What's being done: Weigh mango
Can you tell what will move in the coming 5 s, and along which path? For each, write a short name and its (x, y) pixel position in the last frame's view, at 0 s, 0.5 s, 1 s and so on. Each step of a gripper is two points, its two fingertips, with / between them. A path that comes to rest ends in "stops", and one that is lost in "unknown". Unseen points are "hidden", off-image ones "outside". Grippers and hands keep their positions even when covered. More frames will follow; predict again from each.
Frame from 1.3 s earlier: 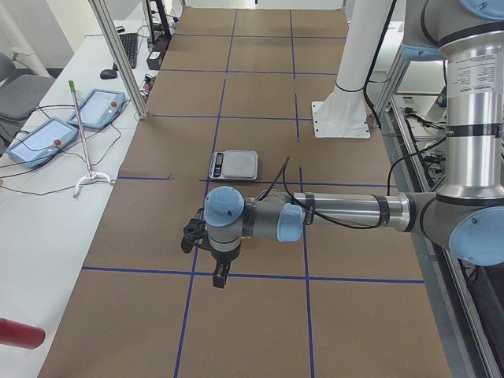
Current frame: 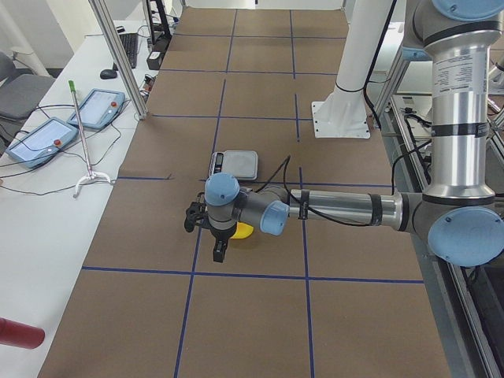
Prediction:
yellow mango: (239, 230) (239, 230) (238, 226) (238, 222) (236, 196) (234, 178) (233, 161) stops
black robot gripper: (218, 261)/(221, 250) (222, 245)/(224, 234) (226, 238)/(228, 227) (230, 232)/(232, 222) (229, 205)/(231, 196) (227, 187)/(228, 178) (224, 169)/(226, 160) (225, 168)/(227, 159) (225, 165)/(227, 156) (219, 182)/(221, 173) (207, 233)/(211, 222)

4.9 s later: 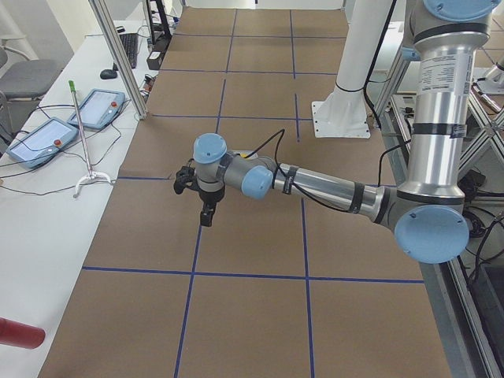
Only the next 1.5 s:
black robot gripper: (206, 226)/(209, 216) (214, 254)/(217, 243) (222, 282)/(225, 271) (227, 297)/(229, 285)

